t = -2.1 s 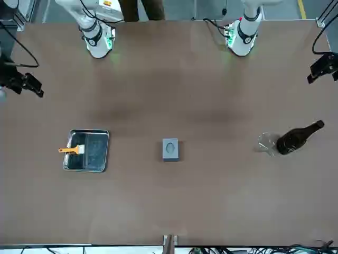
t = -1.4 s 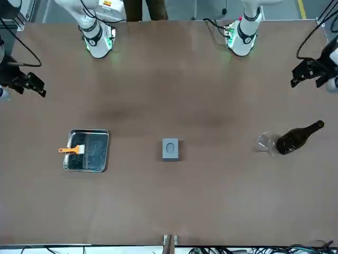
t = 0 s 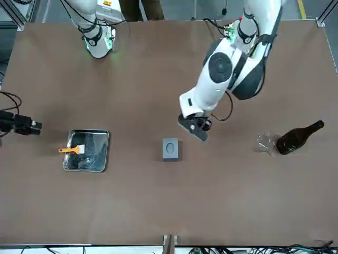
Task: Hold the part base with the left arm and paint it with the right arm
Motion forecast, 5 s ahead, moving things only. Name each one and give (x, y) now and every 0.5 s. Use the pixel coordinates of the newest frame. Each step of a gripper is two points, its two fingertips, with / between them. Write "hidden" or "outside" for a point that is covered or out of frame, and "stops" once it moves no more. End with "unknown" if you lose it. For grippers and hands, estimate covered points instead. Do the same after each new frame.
orange-handled paintbrush: (73, 150) (73, 150) (73, 150) (73, 150) (73, 150) (73, 150) (73, 150) (71, 149) (58, 148) (57, 147) (61, 147)
left gripper: (41, 125)/(40, 132) (49, 137)/(49, 144) (57, 145)/(58, 151) (58, 146)/(60, 151) (60, 147)/(61, 152) (63, 148)/(64, 151) (65, 150)/(65, 151) (62, 149)/(62, 150) (48, 148)/(48, 149) (50, 147)/(50, 148) (57, 146)/(57, 148)
right gripper: (183, 128)/(203, 132) (174, 138)/(192, 141) (172, 144)/(188, 148) (174, 146)/(188, 153) (179, 148)/(186, 158) (177, 147)/(183, 159) (173, 145)/(177, 158) (171, 144)/(174, 156) stops

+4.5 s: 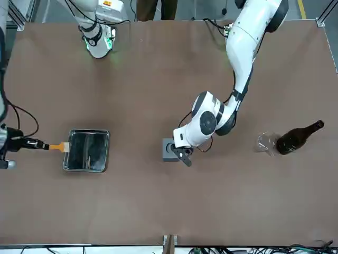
orange-handled paintbrush: (57, 147) (61, 147) (65, 148) (74, 151) (88, 149) (100, 147) (90, 148) (82, 151) (72, 150) (58, 151) (80, 159)
left gripper: (50, 147)/(50, 148) (57, 146)/(57, 148) (64, 147)/(64, 149) (74, 149)/(74, 151) (89, 148)/(89, 150) (100, 145)/(100, 147) (88, 147)/(88, 149) (79, 150)/(79, 152) (68, 148)/(68, 150) (55, 149)/(55, 151) (75, 157)/(75, 159)

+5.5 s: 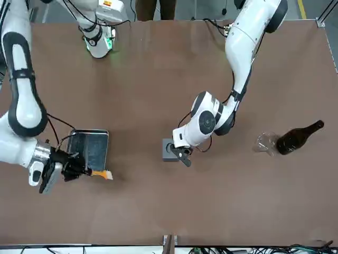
orange-handled paintbrush: (99, 174) (116, 172) (133, 171) (146, 166) (149, 160) (150, 153) (150, 146) (149, 141) (149, 142) (149, 150) (148, 160)
left gripper: (92, 171)/(91, 174) (108, 170)/(107, 172) (124, 169)/(124, 171) (136, 164)/(136, 166) (139, 158)/(139, 160) (144, 151)/(144, 153) (143, 145)/(143, 147) (142, 140)/(142, 142) (141, 142)/(141, 144) (141, 149)/(141, 151) (139, 158)/(139, 160)

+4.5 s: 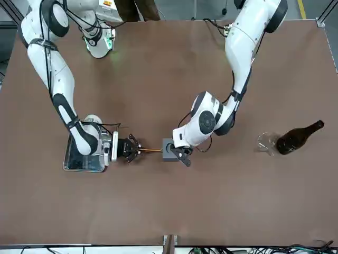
orange-handled paintbrush: (149, 150) (148, 160) (141, 167) (114, 160) (87, 154) (66, 148) (70, 147) stops
left gripper: (141, 149)/(141, 151) (139, 158)/(139, 160) (132, 164)/(131, 166) (104, 158)/(104, 160) (77, 152)/(77, 153) (56, 146)/(56, 148) (61, 146)/(61, 147) (60, 147)/(60, 149) (61, 147)/(61, 149) (58, 147)/(58, 150) (56, 146)/(55, 151)
right gripper: (170, 146)/(173, 155) (170, 146)/(173, 155) (170, 146)/(173, 155) (170, 146)/(173, 155) (170, 146)/(173, 155) (170, 146)/(173, 155) (170, 146)/(173, 155) (170, 145)/(174, 155) (178, 142)/(186, 156) (211, 136)/(225, 147) (244, 130)/(264, 138)

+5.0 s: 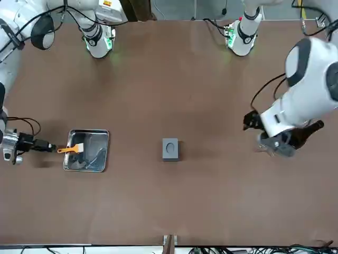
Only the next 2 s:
left gripper: (56, 146)/(55, 151) (39, 137)/(38, 141) (25, 126)/(22, 129) (26, 107)/(13, 106) (27, 87)/(4, 83)
right gripper: (244, 130)/(264, 138) (277, 103)/(300, 106) (303, 82)/(329, 82) (303, 86)/(329, 84) (304, 89)/(330, 87)

